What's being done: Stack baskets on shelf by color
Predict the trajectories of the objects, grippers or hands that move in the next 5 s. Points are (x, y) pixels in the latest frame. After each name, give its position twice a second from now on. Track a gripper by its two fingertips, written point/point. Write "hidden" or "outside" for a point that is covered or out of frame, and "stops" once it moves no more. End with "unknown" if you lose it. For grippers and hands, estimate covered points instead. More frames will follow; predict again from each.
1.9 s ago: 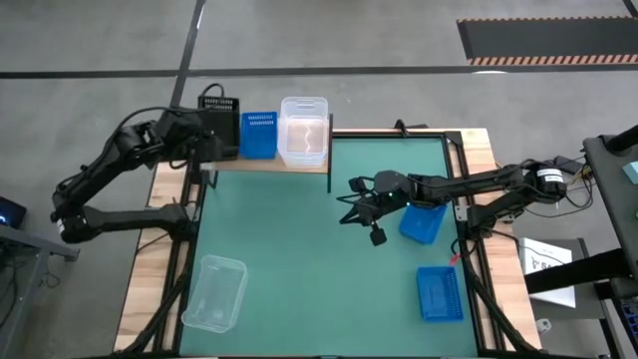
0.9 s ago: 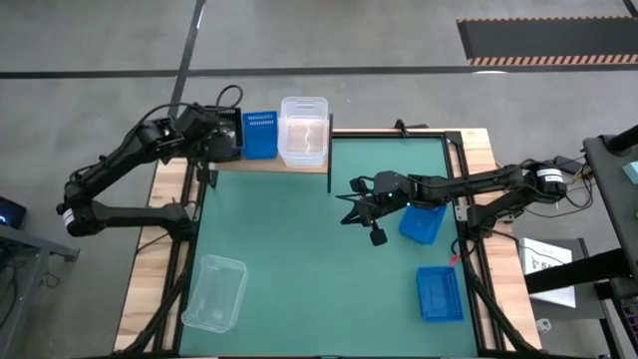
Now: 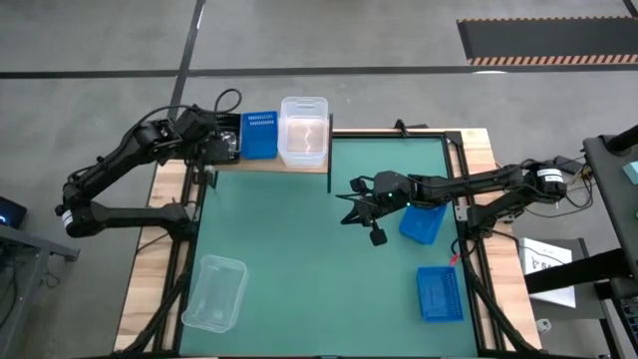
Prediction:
robot's left gripper: (222, 148)/(222, 150) (221, 140)/(220, 150) (231, 134)/(233, 145) (232, 142)/(234, 153) (255, 158)/(257, 169) (282, 199)/(281, 211) (284, 204)/(283, 216) (287, 204)/(286, 216) (280, 228)/(279, 234) (259, 209)/(259, 213) (246, 194)/(247, 197)
robot's right gripper: (341, 223)/(341, 223) (341, 223)/(341, 223) (341, 223)/(341, 223) (341, 223)/(341, 223) (341, 223)/(341, 223) (344, 227)/(344, 227) (346, 229)/(346, 229) (342, 230)/(342, 230) (356, 247)/(356, 247) (373, 246)/(373, 244) (405, 239)/(411, 232)

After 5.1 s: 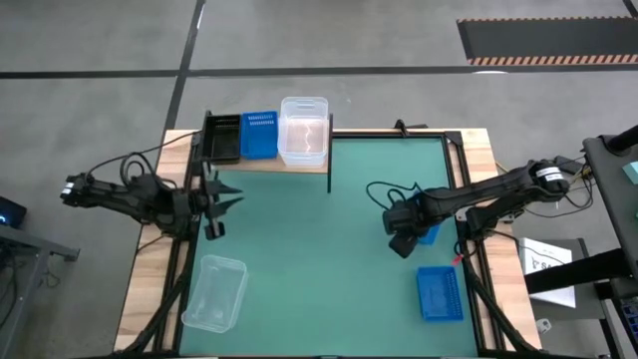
blue plastic basket: (424, 218) (418, 218) (413, 218) (374, 197) (334, 170) (295, 136) (268, 117) (261, 120) (261, 126) (262, 133) (262, 133)
robot's left gripper: (246, 194)/(247, 198) (242, 193)/(243, 197) (242, 193)/(243, 197) (242, 194)/(243, 198) (241, 193)/(242, 197) (230, 188)/(231, 192) (224, 186)/(225, 190) (216, 184)/(217, 188) (216, 184)/(217, 188) (217, 184)/(218, 188) (231, 181)/(232, 185)
robot's right gripper: (407, 238)/(412, 232) (404, 241)/(407, 235) (394, 234)/(395, 234) (361, 219)/(361, 219) (327, 199)/(327, 199) (292, 164)/(292, 164) (260, 137)/(260, 137) (254, 131)/(254, 131) (255, 136)/(258, 128) (256, 142)/(257, 136) (316, 188)/(316, 188)

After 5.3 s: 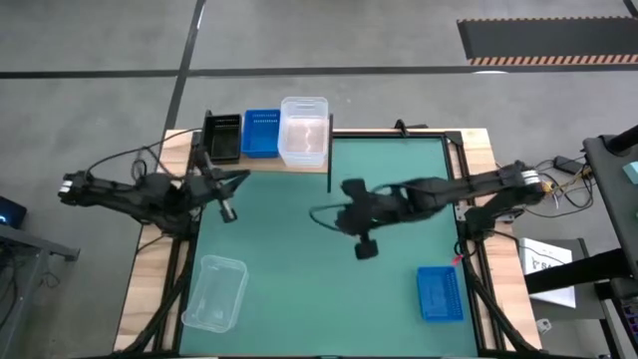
clear plastic container: (215, 293) (215, 293) (215, 293) (215, 293) (215, 293) (215, 293) (215, 293) (215, 293) (215, 293) (219, 292) (227, 283)
robot's left gripper: (253, 174)/(253, 174) (256, 149)/(256, 149) (260, 137)/(260, 137) (265, 148)/(265, 148) (264, 151)/(264, 151) (283, 214)/(283, 214) (280, 250)/(280, 250) (246, 284)/(246, 284) (238, 279)/(243, 284) (250, 270)/(255, 278) (283, 274)/(282, 278)
robot's right gripper: (335, 220)/(335, 220) (350, 223)/(350, 223) (352, 227)/(352, 227) (352, 227)/(352, 226) (351, 227)/(351, 227) (345, 227)/(345, 227) stops

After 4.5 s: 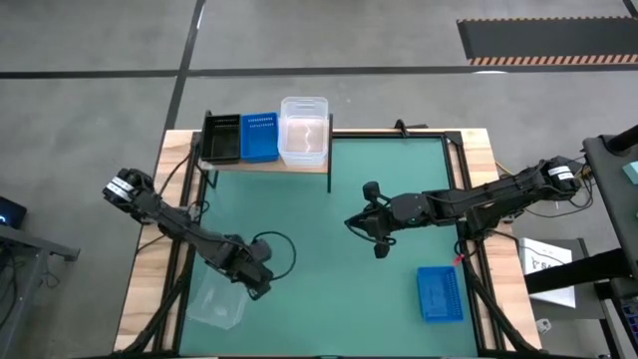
clear plastic container: (219, 291) (228, 283) (236, 274) (242, 265) (241, 253) (239, 240) (241, 240) (242, 240) (243, 240) (247, 234) (269, 242)
robot's left gripper: (253, 268)/(257, 276) (280, 273)/(280, 277) (278, 275)/(277, 279) (276, 274)/(272, 287) (243, 303)/(242, 310) (221, 268)/(221, 268) (269, 235)/(269, 235) (254, 212)/(254, 212) (252, 210)/(252, 210) (252, 210)/(252, 210) (249, 202)/(249, 203)
robot's right gripper: (345, 222)/(345, 222) (345, 223)/(345, 223) (345, 223)/(345, 223) (346, 223)/(346, 223) (346, 223)/(346, 223) (345, 223)/(345, 223) (316, 241)/(316, 241) (279, 246)/(274, 237) (268, 259)/(261, 250) (268, 258)/(268, 258) (289, 264)/(289, 264)

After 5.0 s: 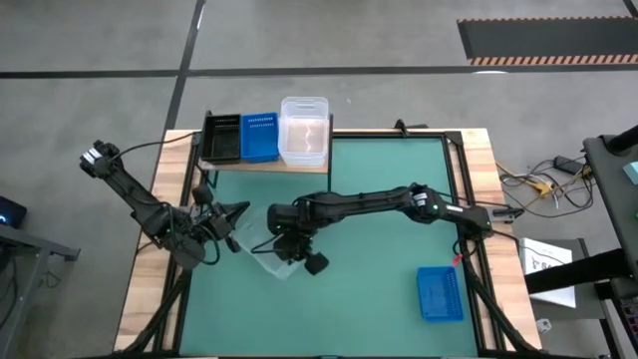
clear plastic container: (269, 242) (287, 206) (304, 169) (309, 143) (305, 124) (303, 121) (304, 126) stops
robot's right gripper: (289, 264)/(289, 264) (300, 255)/(300, 255) (311, 229)/(311, 229) (305, 149)/(305, 149) (297, 132)/(297, 132) (295, 137)/(295, 137) (303, 143)/(303, 137) (292, 136)/(292, 134) (291, 143)/(291, 142) (326, 187)/(326, 187) (351, 275)/(351, 275)

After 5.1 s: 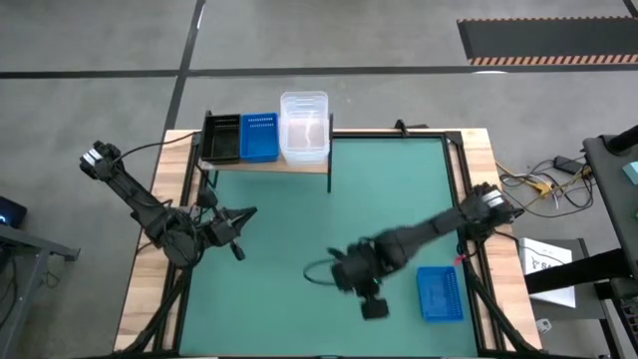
blue plastic basket: (440, 293) (440, 293) (440, 293) (432, 294) (389, 259) (325, 201) (283, 151) (259, 117) (258, 124) (259, 132) (259, 135)
robot's left gripper: (255, 207)/(255, 207) (267, 222)/(267, 222) (267, 221)/(267, 221) (265, 219)/(265, 219) (248, 201)/(248, 201) (245, 199)/(245, 200) (234, 190)/(234, 190) (222, 180)/(222, 180) (213, 175)/(213, 175) stops
robot's right gripper: (357, 291)/(357, 291) (429, 322)/(429, 322) (447, 325)/(446, 315) (440, 324)/(440, 321) (388, 307)/(388, 307) (329, 242)/(329, 242) (280, 173)/(280, 173) (261, 139)/(261, 139) (260, 141)/(260, 141) (259, 144)/(261, 138) (257, 150)/(257, 145)

